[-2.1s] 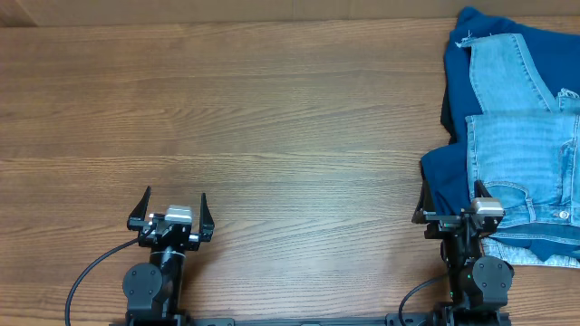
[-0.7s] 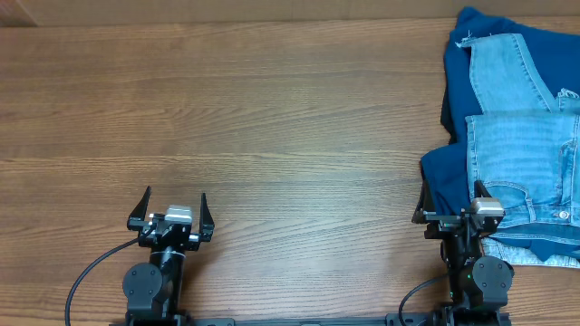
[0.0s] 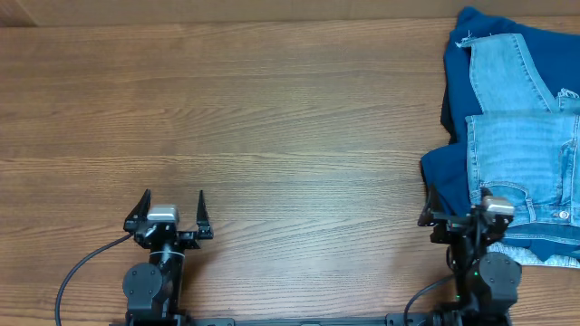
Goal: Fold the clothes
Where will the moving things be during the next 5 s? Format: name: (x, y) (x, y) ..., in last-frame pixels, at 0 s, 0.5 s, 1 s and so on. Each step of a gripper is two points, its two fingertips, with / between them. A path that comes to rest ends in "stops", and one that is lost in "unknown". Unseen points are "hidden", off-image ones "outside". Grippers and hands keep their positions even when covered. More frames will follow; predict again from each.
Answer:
light blue jeans: (526, 145) (526, 145) (526, 145) (526, 145) (526, 145) (526, 145) (526, 145) (526, 145) (526, 144) (513, 139) (448, 140)
robot's left gripper: (151, 192)/(201, 190) (133, 183)/(187, 176) (147, 173)/(197, 165) stops
robot's right gripper: (434, 183)/(484, 190) (443, 163)/(496, 178) (488, 172)/(536, 201) (470, 189)/(515, 213) (465, 194)/(510, 216) (454, 202)/(496, 218) (466, 178)/(515, 196) (465, 185)/(506, 200) (474, 192)/(493, 199) (481, 152)/(481, 152) (313, 110)/(313, 110)

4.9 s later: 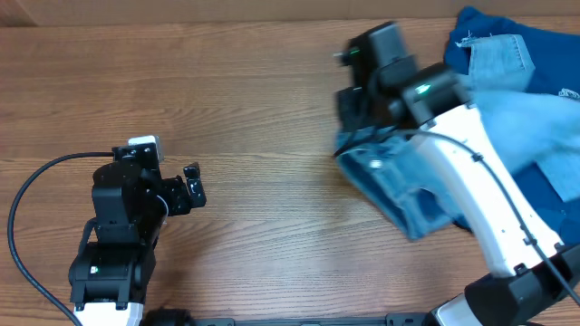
light blue jeans: (462, 143) (390, 129) (373, 129) (373, 129) (373, 129) (373, 129) (353, 130) (307, 140) (279, 146) (264, 150) (256, 152)
robot's left gripper: (147, 173)/(197, 165) (149, 172)/(199, 165) (166, 164)/(213, 161) (275, 184)/(313, 183) (303, 209)/(337, 196) (319, 204)/(319, 204) (285, 177)/(286, 177) (168, 167)/(168, 167) (97, 170)/(97, 170) (117, 190)/(117, 190) (118, 192)/(119, 192)
robot's right gripper: (344, 110)/(344, 110) (256, 95)/(256, 95) (313, 87)/(359, 83) (458, 83)/(512, 102) (459, 86)/(512, 105) (458, 87)/(511, 107) (458, 87)/(511, 107) (458, 88)/(511, 107) (455, 92)/(507, 112) (422, 115)/(464, 132) (375, 142)/(414, 153)

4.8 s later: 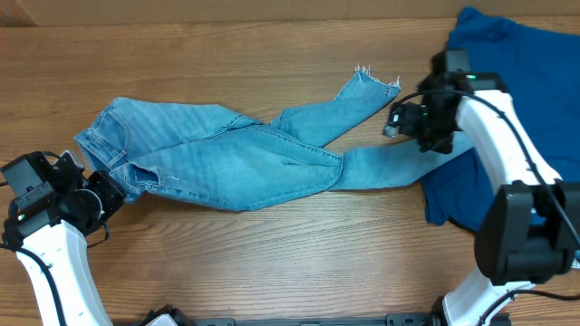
light blue jeans: (256, 152) (256, 152) (256, 152) (230, 152) (239, 159) (248, 165) (251, 168) (258, 160) (266, 157) (272, 158) (267, 163)
robot's left gripper: (118, 192)/(118, 192) (120, 191)/(120, 191) (120, 190)/(120, 190) (75, 186)/(75, 186) (69, 185)/(69, 185) (75, 188)/(75, 188) (76, 190)/(77, 189) (77, 190)/(77, 189) (78, 189)/(79, 188) (78, 190)/(79, 188) (59, 194)/(87, 161)
robot's right gripper: (381, 134)/(419, 146) (379, 149)/(405, 158) (396, 142)/(396, 142) (444, 144)/(444, 144) (428, 121)/(440, 124) (351, 114)/(374, 114) (331, 123)/(358, 123) (351, 108)/(351, 108) (434, 71)/(451, 83) (440, 66)/(462, 78) (450, 71)/(476, 81)

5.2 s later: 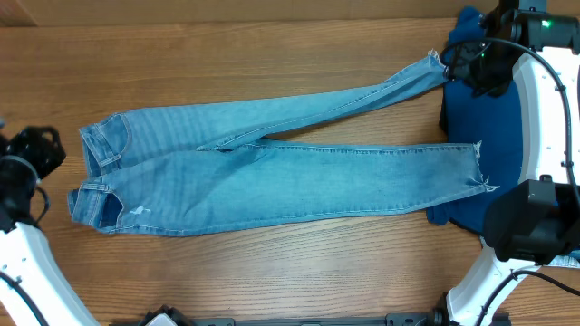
light blue jeans: (265, 165) (265, 165) (265, 165) (259, 162) (245, 149) (228, 130) (222, 122) (222, 122) (221, 119) (222, 123) (222, 124)
robot's left gripper: (36, 144)/(50, 132) (81, 153)/(105, 132) (72, 154)/(96, 134) (100, 126)/(102, 125) (39, 32)/(39, 32) (73, 69)/(96, 56) (125, 121)/(150, 106) (126, 127)/(151, 112) stops
robot's right gripper: (445, 74)/(471, 85) (440, 88)/(467, 98) (439, 91)/(467, 102) (442, 93)/(464, 102) (442, 93)/(464, 101) (442, 92)/(465, 101) (388, 80)/(407, 96) (383, 81)/(399, 100) (392, 57)/(392, 57) (427, 104)/(445, 113) (420, 67)/(443, 75)

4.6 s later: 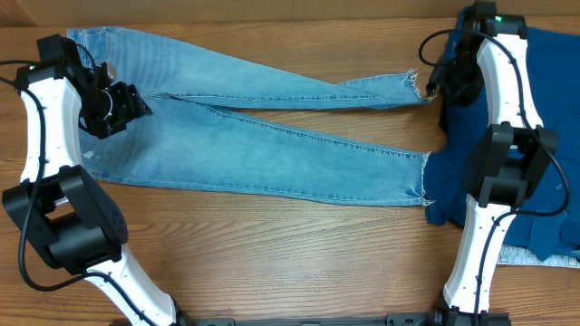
light blue jeans: (222, 124) (222, 124) (222, 124) (224, 122) (227, 119) (228, 118) (228, 118) (228, 118) (228, 118) (234, 117) (243, 115)
robot's left gripper: (126, 126)/(150, 112) (126, 127)/(151, 113) (126, 128)/(151, 114) (126, 128)/(151, 114) (125, 128)/(152, 113) (79, 149)/(110, 131) (24, 177)/(54, 151) (26, 178)/(56, 151) (28, 176)/(57, 150) (28, 176)/(57, 150) (47, 186)/(79, 156)
robot's right gripper: (428, 93)/(448, 102) (411, 72)/(435, 79) (400, 83)/(400, 83) (457, 23)/(461, 25) (463, 50)/(483, 57) (453, 82)/(479, 91) (444, 116)/(483, 134) (398, 181)/(432, 198) (394, 189)/(421, 205) (415, 183)/(415, 183) (468, 159)/(468, 159)

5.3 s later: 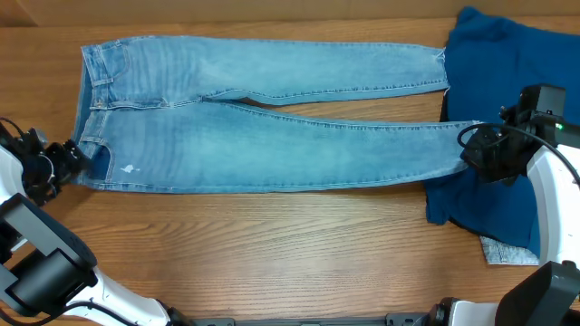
light blue jeans: (249, 114) (249, 114) (248, 116) (253, 121) (263, 145) (260, 156) (257, 162) (252, 144) (244, 133) (237, 126) (232, 120)
robot's left gripper: (56, 188)/(87, 162) (59, 182)/(93, 161) (89, 173)/(93, 171) (96, 174)/(97, 172) (66, 169)/(68, 167) (52, 200)/(54, 198) (53, 201)/(54, 200) (47, 199)/(49, 198) (54, 190)/(56, 188) (54, 174)/(56, 172) (60, 168)/(65, 162)
robot's right gripper: (468, 160)/(468, 161) (468, 162)/(469, 162) (468, 162)/(469, 162) (469, 165)/(469, 165) (472, 173)/(472, 173) (498, 187)/(498, 188) (495, 178)/(496, 178) (486, 120)/(486, 120) (470, 105)/(470, 105) (458, 83)/(458, 84) (425, 75)/(438, 80)

